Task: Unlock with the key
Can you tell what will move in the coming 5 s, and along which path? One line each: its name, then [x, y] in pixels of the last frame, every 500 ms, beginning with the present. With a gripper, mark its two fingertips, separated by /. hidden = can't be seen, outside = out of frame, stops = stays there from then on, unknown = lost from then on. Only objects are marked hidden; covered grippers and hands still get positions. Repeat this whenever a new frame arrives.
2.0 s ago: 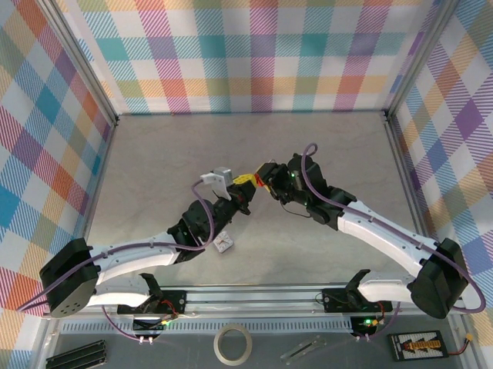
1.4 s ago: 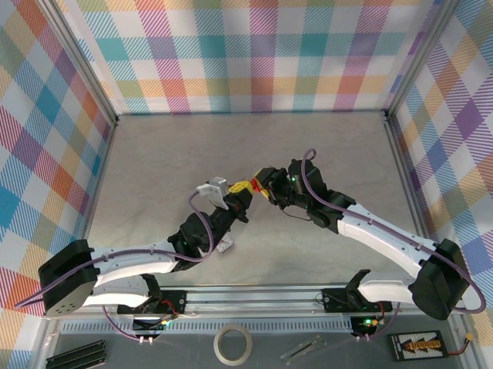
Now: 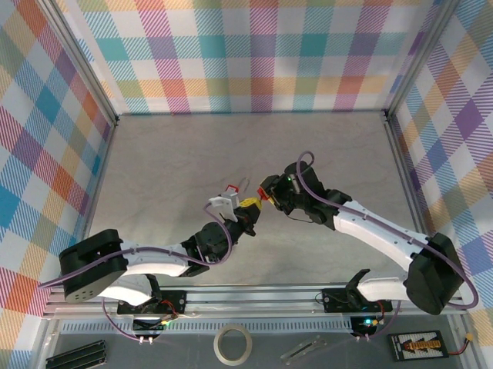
red padlock: [266, 190] [288, 189] [296, 205] [297, 212] hidden hidden hidden hidden hidden hidden [297, 213]
small silver key: [260, 201] [260, 216] hidden [287, 241] [284, 242] [280, 243] [265, 251] [249, 259] [239, 264] stops
robot's left gripper: [258, 200]/[258, 200] [256, 205]/[256, 205] [272, 211]/[272, 211] [279, 225]/[280, 225] [262, 220]/[281, 227] [248, 211]/[269, 220] [236, 210]/[258, 218] [230, 209]/[252, 217] [223, 210]/[246, 213] [179, 207]/[201, 204] [172, 209]/[196, 207]
robot's right gripper: [261, 187]/[266, 194] [279, 183]/[287, 188] [291, 209]/[300, 210] [288, 205]/[310, 208] [292, 219]/[312, 227] [274, 237]/[289, 242] [279, 240]/[288, 243] [283, 241]/[284, 241] [275, 241]/[281, 241] [232, 251]/[240, 247] [235, 258]/[243, 252]

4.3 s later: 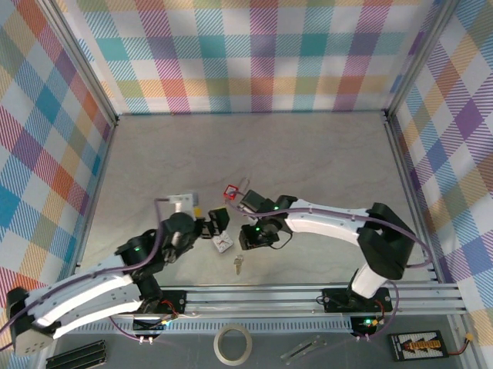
small silver key: [238, 264] [238, 264] [237, 264] [231, 260] [248, 222] [259, 193] stops
robot's left gripper: [201, 209]/[224, 208] [172, 208]/[195, 206] [172, 209]/[196, 207] [171, 210]/[196, 207] [193, 205]/[218, 204] [243, 198]/[254, 182] [261, 196]/[259, 176] [262, 188]/[258, 176] [257, 184]/[255, 177] [252, 184]/[251, 181] [250, 184]/[250, 184]
robot's right gripper: [245, 245]/[254, 244] [233, 256]/[240, 250] [236, 261]/[243, 255] [238, 259]/[239, 259] [252, 229]/[252, 229] [265, 189]/[265, 189] [256, 189]/[256, 189] [256, 194]/[256, 194] [260, 197]/[260, 197] [260, 197]/[260, 197] [257, 197]/[266, 198]

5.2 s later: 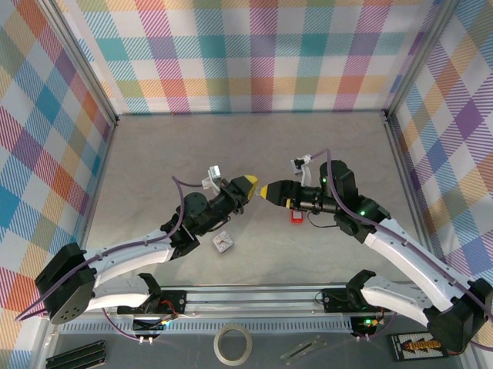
robot's left gripper: [256, 178]/[256, 178] [263, 176]/[263, 176] [263, 175]/[263, 175] [267, 179]/[267, 178] [267, 179]/[267, 179] [269, 181]/[269, 180] [269, 180]/[269, 180] [249, 176]/[261, 163] [274, 212]/[296, 213] [283, 215]/[303, 217] [286, 214]/[299, 215]
robot's right gripper: [261, 193]/[270, 195] [257, 195]/[261, 197] [261, 193]/[264, 195] [263, 190]/[266, 193] [266, 192]/[269, 195] [267, 193]/[267, 193] [268, 193]/[268, 193] [297, 206]/[298, 206] [341, 201]/[341, 201] [334, 209]/[334, 209] [332, 210]/[332, 210]

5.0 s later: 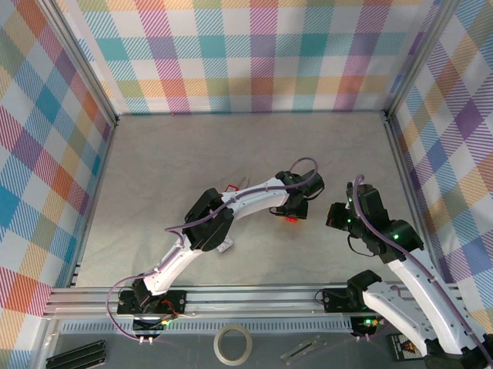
red padlock: [293, 211] [292, 211] [259, 194] [260, 185] [257, 183] [254, 183] [254, 183] [254, 184] [251, 184] [250, 182] [249, 179]
small silver key: hidden hidden [304, 204] [270, 198] [270, 188] [268, 188] [267, 188] [265, 190] [260, 190] [258, 187] [257, 184]
robot's left gripper: [286, 214]/[299, 215] [286, 214]/[296, 216] [261, 200]/[267, 194] [263, 188]/[264, 179] [260, 185]/[260, 177] [258, 186]/[258, 178] [258, 186]/[258, 177] [258, 187]/[258, 178] [254, 187]/[254, 179] stops
robot's right gripper: [332, 210]/[332, 210] [328, 210]/[328, 210] [306, 206]/[307, 206] [273, 200]/[273, 200] [272, 191]/[272, 191] [269, 191]/[270, 191] [268, 191]/[269, 191] [267, 192]/[267, 192] [260, 193]/[260, 193] [260, 190]/[260, 190] [257, 189]/[257, 189]

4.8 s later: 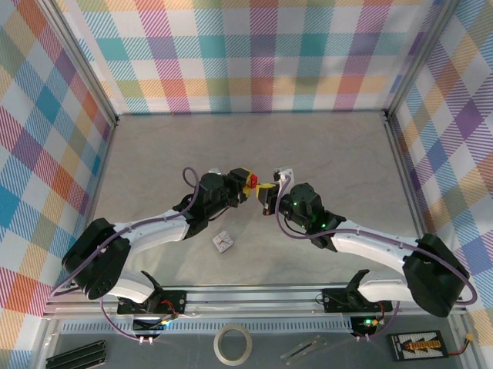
red padlock: [249, 179] [248, 178] [249, 171] [250, 164] [253, 158] [254, 160] [256, 164] [259, 173] [260, 195] [262, 209] [264, 211]
small silver key: [257, 184] [257, 183] [258, 177] [259, 172] [261, 166] [262, 170] [263, 175] [264, 188] hidden hidden hidden
robot's left gripper: [253, 183]/[253, 175] [252, 181]/[252, 173] [253, 174]/[253, 166] [253, 170]/[254, 162] [257, 164]/[258, 156] [257, 165]/[258, 158] [259, 167]/[260, 162] [260, 176]/[263, 173] [258, 200]/[266, 204] [257, 214]/[264, 220] [259, 214]/[266, 220]
robot's right gripper: [258, 188]/[258, 188] [257, 187]/[257, 187] [258, 179]/[258, 179] [257, 176]/[257, 176] [259, 169]/[259, 169] [261, 170]/[261, 170] [263, 176]/[263, 176] [272, 178]/[274, 186] [288, 172]/[301, 178] [270, 192]/[279, 193] [267, 201]/[273, 201]

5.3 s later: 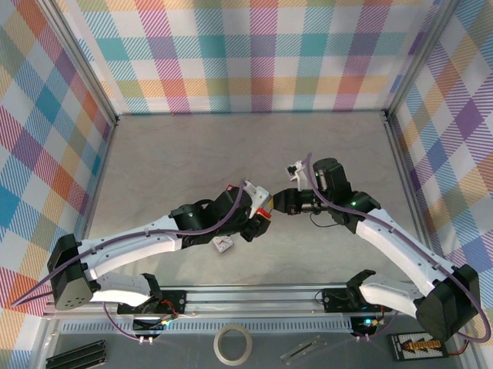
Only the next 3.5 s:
red padlock: [265, 211] [267, 218] [268, 224] [272, 227] [266, 221] [261, 217] stops
small silver key: hidden hidden hidden [260, 243] [256, 233] [253, 227] stops
robot's left gripper: [260, 215]/[267, 221] [261, 218]/[269, 224] [255, 227]/[263, 234] [264, 230]/[272, 236] [262, 224]/[269, 228] [255, 216]/[262, 220] [238, 187]/[265, 196] [163, 188]/[191, 187]
robot's right gripper: [269, 202]/[270, 202] [276, 199]/[276, 199] [285, 187]/[303, 192] [299, 189]/[321, 197] [301, 192]/[324, 200] [301, 192]/[325, 199] [312, 195]/[339, 199] [329, 194]/[357, 195]

